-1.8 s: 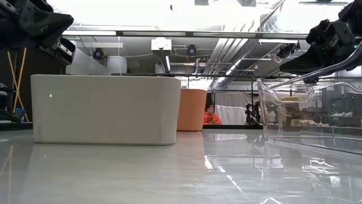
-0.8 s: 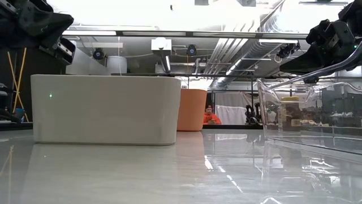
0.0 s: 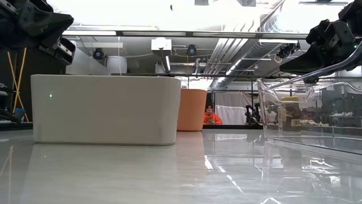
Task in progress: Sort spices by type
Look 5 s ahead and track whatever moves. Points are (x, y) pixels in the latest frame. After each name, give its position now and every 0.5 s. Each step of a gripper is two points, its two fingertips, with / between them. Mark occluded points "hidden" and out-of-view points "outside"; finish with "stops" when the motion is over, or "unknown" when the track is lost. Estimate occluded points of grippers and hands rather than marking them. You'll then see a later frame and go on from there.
bagel seasoning jar with white label: (273, 116) (273, 116) (273, 116) (273, 116) (273, 116) (273, 116) (273, 116) (273, 116) (273, 115) (273, 115) (266, 98)
robot's right gripper: (281, 70)/(281, 70) (277, 34)/(277, 34) (261, 37)/(261, 37) (263, 66)/(263, 66) (270, 85)/(283, 85) (270, 101)/(289, 99) (276, 110)/(295, 105) (272, 114)/(289, 110) (271, 114)/(284, 110) (271, 117)/(285, 113) (266, 107)/(274, 105)

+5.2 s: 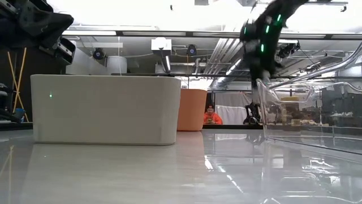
bagel seasoning jar with white label: (262, 87) (304, 27) (331, 78) (338, 102) (340, 108) stops
robot's right gripper: (250, 83)/(257, 84) (303, 17)/(295, 32) (341, 81)/(324, 89) (346, 101)/(323, 105) (334, 66)/(308, 78) outside outside outside outside outside outside

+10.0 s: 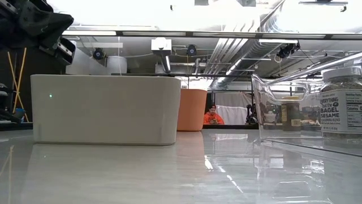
bagel seasoning jar with white label: (344, 108) (344, 108) (342, 108) (338, 109) (334, 109) stops
bagel seasoning jar with white label: hidden hidden hidden hidden hidden hidden (298, 33) (281, 75) (276, 75) (274, 75) (281, 78)
robot's left gripper: (71, 20)/(71, 20) (71, 20)/(71, 20) (71, 20)/(71, 20) (71, 20)/(71, 20) (71, 19)/(71, 19) outside (99, 15)/(99, 15) outside outside (254, 29)/(254, 29) (260, 46)/(260, 46)
robot's right gripper: outside outside outside outside outside outside (276, 27)/(286, 42) (266, 63)/(268, 71) (258, 62)/(261, 68) (264, 61)/(264, 67) (273, 62)/(271, 68)

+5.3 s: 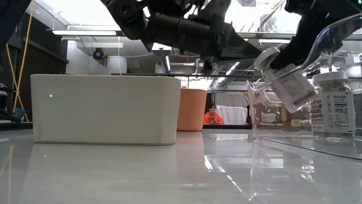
bagel seasoning jar with white label: (333, 109) (335, 109) (337, 109) (337, 109) (337, 109) (340, 109) (344, 109) (349, 108) (354, 108) (352, 108) (351, 109)
bagel seasoning jar with white label: (286, 80) (287, 93) (287, 102) (292, 112) (303, 124) (303, 125) (307, 125) (312, 124) (317, 124) (309, 124) (302, 125)
robot's left gripper: (263, 55)/(263, 55) (275, 66)/(275, 66) (275, 70)/(275, 70) (272, 77)/(272, 77) (273, 77)/(273, 77) (234, 34)/(234, 34) (211, 40)/(211, 40) stops
robot's right gripper: (274, 69)/(273, 73) (273, 87)/(273, 88) (274, 88)/(273, 88) (273, 87)/(272, 87) (277, 89)/(274, 90) (292, 83)/(297, 90) (295, 113)/(303, 116) (303, 126)/(313, 126) (303, 129)/(315, 130) (286, 123)/(297, 124) (278, 101)/(288, 103)

